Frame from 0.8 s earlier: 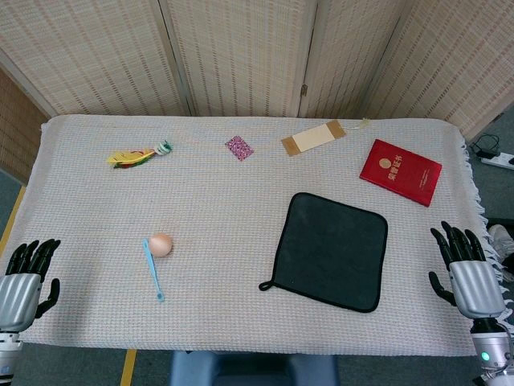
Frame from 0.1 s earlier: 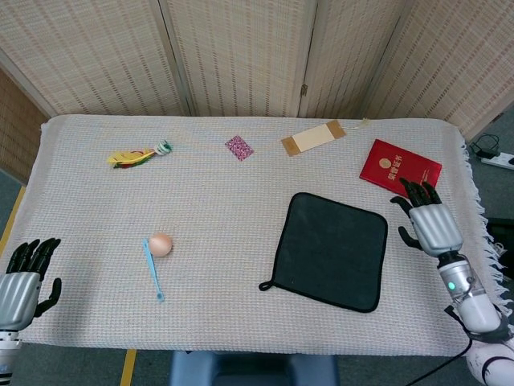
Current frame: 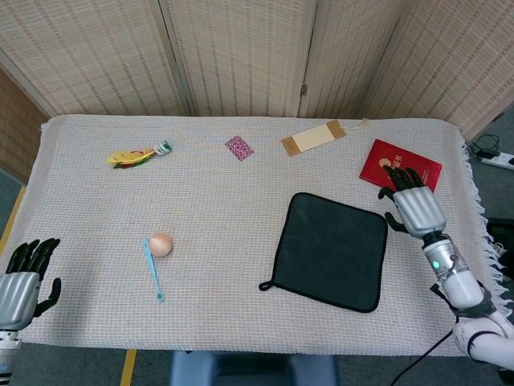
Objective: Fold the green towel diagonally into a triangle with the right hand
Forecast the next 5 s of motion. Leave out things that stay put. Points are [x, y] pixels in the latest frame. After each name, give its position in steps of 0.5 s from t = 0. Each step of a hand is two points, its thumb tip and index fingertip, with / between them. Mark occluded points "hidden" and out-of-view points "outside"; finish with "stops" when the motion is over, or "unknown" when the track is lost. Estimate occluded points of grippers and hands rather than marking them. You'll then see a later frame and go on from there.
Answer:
dark green and yellow towel: [331, 252] [331, 252] [331, 252] [331, 252] [331, 252] [331, 252] [333, 256] [337, 263] [343, 270] stops
left robot hand: [57, 279]/[59, 240] [55, 274]/[53, 234] [49, 272]/[46, 231] [44, 271]/[40, 231] [43, 271]/[39, 230] [43, 271]/[40, 231] [47, 273]/[45, 233] [53, 275]/[52, 235] [59, 277]/[59, 237] [61, 278]/[62, 238] [63, 278]/[64, 238]
right robot hand: [387, 214]/[380, 197] [348, 195]/[343, 182] [317, 190]/[311, 182] [303, 192]/[298, 188] [301, 194]/[298, 192] [301, 195]/[299, 194] [314, 219]/[312, 218] [336, 253]/[334, 251] [357, 284]/[354, 280] [363, 297]/[359, 292] [366, 302]/[362, 296]

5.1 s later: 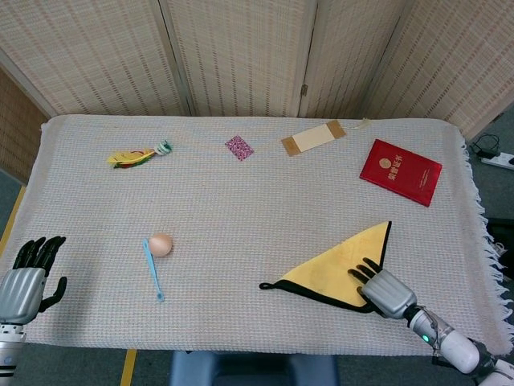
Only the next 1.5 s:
right robot hand: [367, 303]/[362, 296] [372, 305]/[351, 285] [387, 289]/[368, 250] [439, 281]/[445, 237]

